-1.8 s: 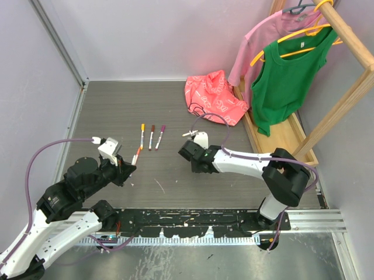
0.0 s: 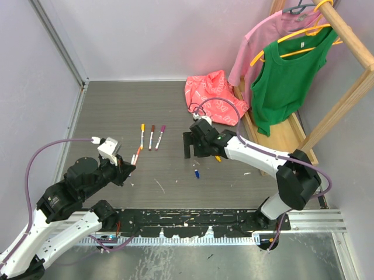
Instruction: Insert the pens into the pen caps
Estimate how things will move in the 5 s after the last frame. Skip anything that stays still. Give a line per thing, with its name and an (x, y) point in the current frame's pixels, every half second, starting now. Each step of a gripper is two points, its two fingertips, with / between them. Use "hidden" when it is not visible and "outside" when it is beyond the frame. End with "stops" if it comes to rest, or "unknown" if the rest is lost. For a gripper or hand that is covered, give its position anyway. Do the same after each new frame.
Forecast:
white pen with blue end: (132, 166) (132, 166) (132, 166) (132, 166) (132, 165) (132, 165) (137, 162) (144, 158) (156, 153) (165, 149) (171, 142)
blue pen cap: (197, 174) (197, 174) (197, 174) (198, 173) (198, 172) (199, 172) (196, 157) (195, 145) (190, 137) (197, 134) (198, 128)
robot's left gripper: (133, 165)/(134, 165) (133, 165)/(134, 165) (133, 165)/(134, 165) (133, 165)/(134, 165) (133, 165)/(134, 165) (133, 164)/(134, 165) (135, 163)/(136, 163) (144, 160)/(145, 160) (158, 152)/(158, 153) (166, 152)/(167, 152) (173, 141)/(174, 142)
robot's right gripper: (186, 155)/(206, 153) (189, 174)/(203, 170) (193, 174)/(202, 172) (194, 173)/(199, 172) (196, 173)/(199, 172) (199, 171)/(200, 170) (199, 143)/(201, 143) (202, 139)/(204, 138) (187, 132)/(189, 132) (199, 132)/(200, 132) (197, 124)/(198, 123)

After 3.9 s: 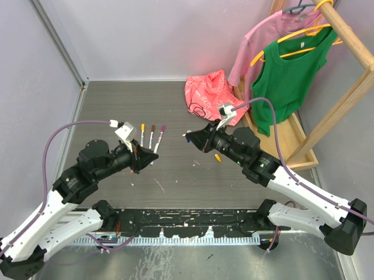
white pen with blue end: (154, 154) (164, 151) (169, 143) (177, 140) (182, 137) stops
blue pen cap: (188, 137) (197, 135) (199, 129) (198, 122) (194, 117) (188, 120) (186, 121) (186, 121) (186, 121) (188, 121) (185, 123)
robot's left gripper: (156, 154)/(157, 154) (165, 151)/(166, 152) (171, 143)/(172, 143) (183, 135)/(184, 135) stops
robot's right gripper: (188, 134)/(189, 133) (197, 131)/(198, 131) (198, 126)/(200, 125) (197, 116)/(198, 115) (196, 112)/(197, 111) (189, 116)/(190, 115) (186, 118)/(187, 117) stops

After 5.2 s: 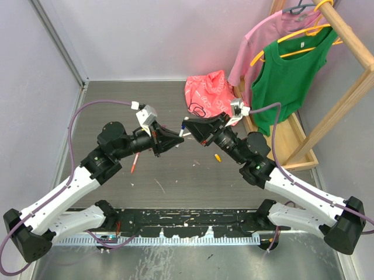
white pen with blue end: (180, 136) (180, 139) (179, 140) (179, 137) (179, 137) (179, 137) (177, 140) (174, 146) (171, 150) stops
blue pen cap: (184, 124) (184, 126) (183, 127) (183, 124) (182, 125) (182, 125) (181, 127) (177, 133) (175, 138) stops
robot's left gripper: (182, 137)/(182, 138) (182, 138)/(182, 138) (181, 140)/(181, 140) (180, 137)/(181, 138) (180, 137)/(181, 138) (180, 138)/(181, 138) (179, 139)/(179, 140) (176, 145)/(176, 145) (170, 154)/(171, 154) (168, 156)/(169, 157) (173, 144)/(173, 144)
robot's right gripper: (184, 120)/(185, 119) (183, 122)/(184, 121) (183, 128)/(186, 126) (189, 121)/(196, 115) (179, 117)/(187, 113) (179, 118)/(182, 116) (178, 121)/(180, 119) (173, 129)/(176, 128) (171, 142)/(173, 141) (172, 144)/(174, 144) (170, 135)/(175, 133)

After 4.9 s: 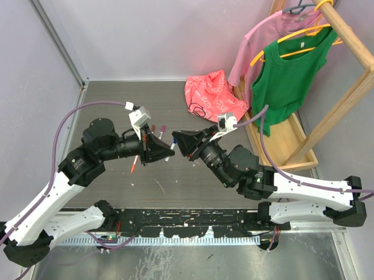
white pen with blue end: (171, 150) (164, 138) (160, 145) (157, 154) (166, 148) (174, 145) (177, 144) stops
blue pen cap: (176, 138) (167, 123) (164, 132) (160, 140) (167, 137) hidden hidden (179, 135) stops
robot's left gripper: (173, 149)/(173, 149) (167, 136)/(167, 137) (162, 145)/(162, 145) (158, 154)/(159, 154) (168, 145)/(169, 145) (178, 142)/(179, 142) (176, 145)/(179, 145) (174, 143)/(179, 143) (162, 133)/(168, 134) (132, 147)/(140, 147) (127, 157)/(137, 157)
robot's right gripper: (172, 134)/(176, 132) (164, 141)/(175, 133) (179, 159)/(196, 152) (187, 179)/(206, 173) (191, 184)/(210, 178) (199, 179)/(218, 175) (202, 179)/(222, 176) (203, 179)/(222, 176) (203, 180)/(223, 177) (200, 180)/(221, 176) (194, 184)/(213, 178)

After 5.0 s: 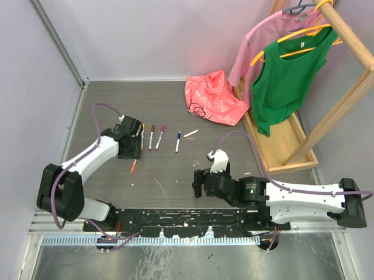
orange pen: (136, 160) (135, 160) (134, 159) (140, 156) (147, 152) (165, 157) (183, 159) (185, 158) (185, 157) (181, 157) (169, 159)
robot's left gripper: (127, 158)/(137, 158) (129, 158)/(138, 158) (132, 158)/(135, 158) (135, 152)/(136, 152) (145, 148)/(146, 148) (172, 160)/(173, 160) (184, 161)/(185, 161) (184, 160)/(185, 160) (184, 159)/(187, 160) (189, 159)/(190, 160) (177, 155)/(177, 155)
robot's right gripper: (193, 184)/(213, 179) (192, 186)/(211, 179) (189, 187)/(209, 180) (191, 185)/(210, 178) (186, 177)/(205, 172) (180, 176)/(194, 172) (180, 175)/(188, 173) (182, 174)/(185, 173) (182, 173)/(183, 173) (182, 173)/(183, 173) (183, 170)/(194, 167)

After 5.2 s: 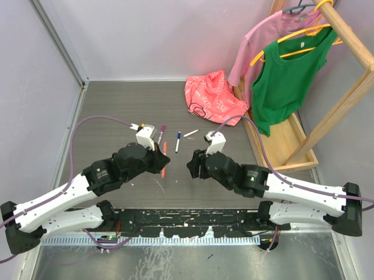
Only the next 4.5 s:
orange pen: (164, 159) (147, 165) (132, 167) (126, 167) stops
translucent pinkish pen cap: hidden hidden hidden (196, 162) hidden hidden hidden hidden hidden (181, 170)
robot's left gripper: (167, 158)/(167, 158) (148, 165)/(149, 166) (131, 166)/(132, 166) stops
robot's right gripper: (188, 164)/(200, 161) (198, 164)/(206, 161) (191, 161)/(196, 158) (195, 162)/(198, 160) (193, 164)/(195, 163) (181, 177)/(182, 174) (183, 179)/(185, 173) (184, 177)/(188, 171) (187, 172)/(191, 167) (185, 168)/(190, 163)

